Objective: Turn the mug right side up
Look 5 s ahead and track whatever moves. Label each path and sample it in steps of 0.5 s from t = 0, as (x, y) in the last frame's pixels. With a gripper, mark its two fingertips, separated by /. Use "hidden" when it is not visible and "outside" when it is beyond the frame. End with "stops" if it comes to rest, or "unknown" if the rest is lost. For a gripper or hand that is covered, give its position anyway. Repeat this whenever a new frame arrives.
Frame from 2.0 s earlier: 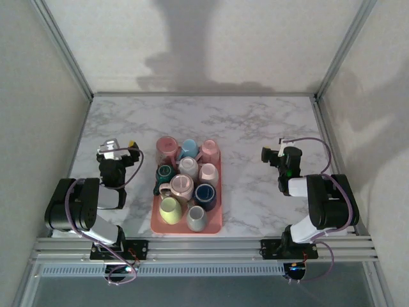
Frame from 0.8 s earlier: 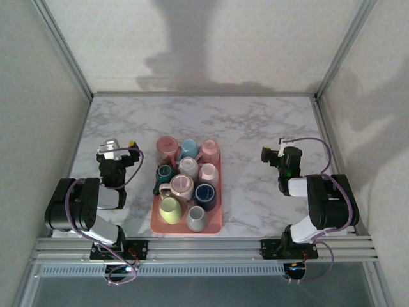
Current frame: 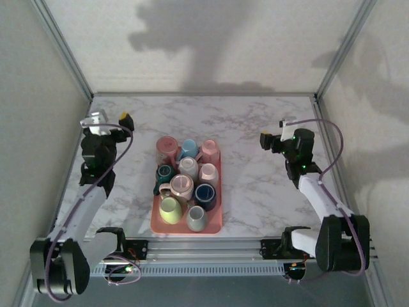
robot's left gripper: (99, 118)/(124, 113) (118, 128)/(140, 125) (127, 133)/(147, 131) (129, 132)/(149, 131) (131, 132)/(151, 131) (132, 133)/(152, 132) (132, 133)/(152, 132) (134, 136)/(153, 135) (135, 139)/(154, 138) stops
robot's right gripper: (264, 133)/(284, 131) (230, 134)/(247, 138) (211, 141)/(230, 150) (204, 142)/(224, 152) (203, 143)/(222, 152) (203, 143)/(218, 149) (202, 144)/(217, 145) (203, 147)/(216, 143) (199, 148)/(211, 140) (201, 145)/(220, 141) (200, 145)/(220, 152)

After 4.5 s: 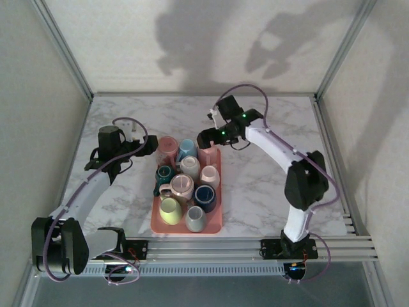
faceted pink mug: (208, 153) (207, 153) (207, 153) (207, 153) (207, 153) (206, 152) (206, 152) (206, 152) (208, 150) (211, 145) (211, 137)
robot's left gripper: (136, 139)/(155, 138) (137, 140)/(156, 139) (138, 140)/(157, 139) (147, 139)/(163, 140) stops
robot's right gripper: (201, 145)/(220, 141) (200, 145)/(220, 152) (200, 146)/(216, 152) (199, 149)/(215, 149) (197, 148)/(216, 143) (211, 157)/(222, 154) (210, 156)/(217, 154) (211, 158)/(216, 157) (212, 158)/(215, 157) (215, 157)/(217, 156) (216, 146)/(219, 145)

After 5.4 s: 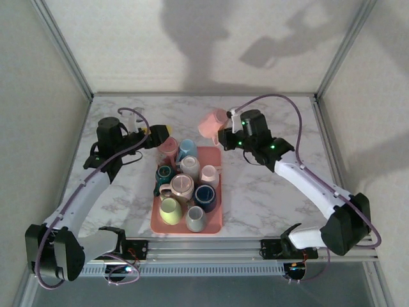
faceted pink mug: (213, 124) (211, 107) (208, 88) (205, 86) (204, 84) (203, 84) (203, 84) (204, 84) (200, 87) (192, 92) (176, 95)
robot's left gripper: (157, 130)/(170, 128) (174, 121)/(182, 118) (186, 117)/(189, 112) (195, 112)/(196, 106) (198, 105)/(198, 101) (200, 104)/(200, 102) (200, 103)/(200, 102) (201, 102)/(201, 101) (197, 101)/(198, 100) (187, 106)/(189, 106) (177, 109)/(180, 109)
robot's right gripper: (219, 133)/(221, 133) (216, 118)/(218, 118) (214, 102)/(215, 102) (211, 99)/(211, 100) (209, 98)/(210, 98) (209, 98)/(209, 99) (209, 97)/(209, 98) (209, 97)/(210, 99) (217, 105)/(222, 107) (221, 117)/(229, 119) (223, 127)/(233, 129)

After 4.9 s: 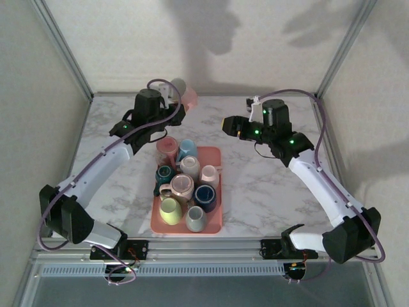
faceted pink mug: (181, 95) (157, 98) (121, 103) (115, 108) (112, 110) stops
robot's left gripper: (180, 108)/(183, 108) (155, 109)/(158, 109) (126, 114)/(129, 113) (114, 115)/(117, 114) (115, 115)/(117, 114) (112, 115)/(121, 112) (110, 118)/(119, 115) (120, 118)/(129, 115) (138, 138)/(147, 135) (140, 143)/(148, 139) (143, 142)/(150, 137)
robot's right gripper: (223, 124)/(232, 126) (223, 128)/(234, 131) (223, 129)/(233, 131) (220, 128)/(230, 131) (219, 127)/(229, 130) (218, 127)/(228, 130) (220, 126)/(230, 128) (227, 133)/(238, 135) (195, 150)/(205, 148) (170, 154)/(179, 152) (169, 157)/(177, 156)

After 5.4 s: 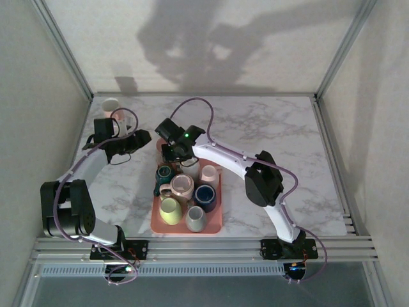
pink ghost-patterned mug: (167, 151) (167, 151) (167, 151) (168, 151) (169, 150) (169, 148) (169, 144) (168, 133) (179, 113) (194, 91) (194, 87)
robot's left gripper: (144, 142)/(151, 137) (148, 143)/(155, 138) (152, 144)/(159, 140) (152, 144)/(160, 140) (152, 144)/(160, 140) (148, 134)/(156, 129) (146, 130)/(153, 125) (144, 121)/(151, 116) (137, 110)/(144, 105) (151, 117)/(156, 111) (171, 111)/(170, 106)
robot's right gripper: (168, 158)/(175, 157) (168, 158)/(175, 157) (169, 157)/(175, 156) (170, 156)/(175, 156) (171, 157)/(174, 156) (172, 157)/(175, 156) (174, 152)/(175, 152) (174, 144)/(176, 144) (189, 125)/(190, 125) (204, 105)/(205, 106) (203, 103)/(204, 103)

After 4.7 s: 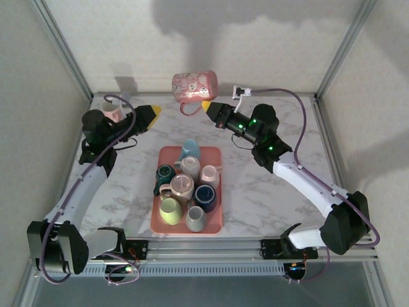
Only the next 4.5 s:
pink ghost-patterned mug: (194, 88) (193, 86) (193, 84) (195, 83) (197, 82) (199, 81) (194, 87) (182, 95) (169, 100) (148, 105)
robot's left gripper: (158, 114)/(160, 109) (177, 112)/(176, 107) (184, 108)/(182, 104) (188, 102)/(187, 99) (188, 100)/(187, 99) (189, 98)/(190, 97) (186, 99)/(188, 99) (175, 106)/(178, 106) (165, 111)/(169, 111) (145, 114)/(148, 113)
robot's right gripper: (204, 104)/(205, 104) (203, 102)/(204, 102) (203, 100)/(203, 100) (203, 98)/(203, 99) (203, 98)/(203, 98) (202, 99)/(206, 100) (215, 111)/(225, 111) (219, 121)/(230, 122) (218, 127)/(231, 127) (214, 129)/(227, 129)

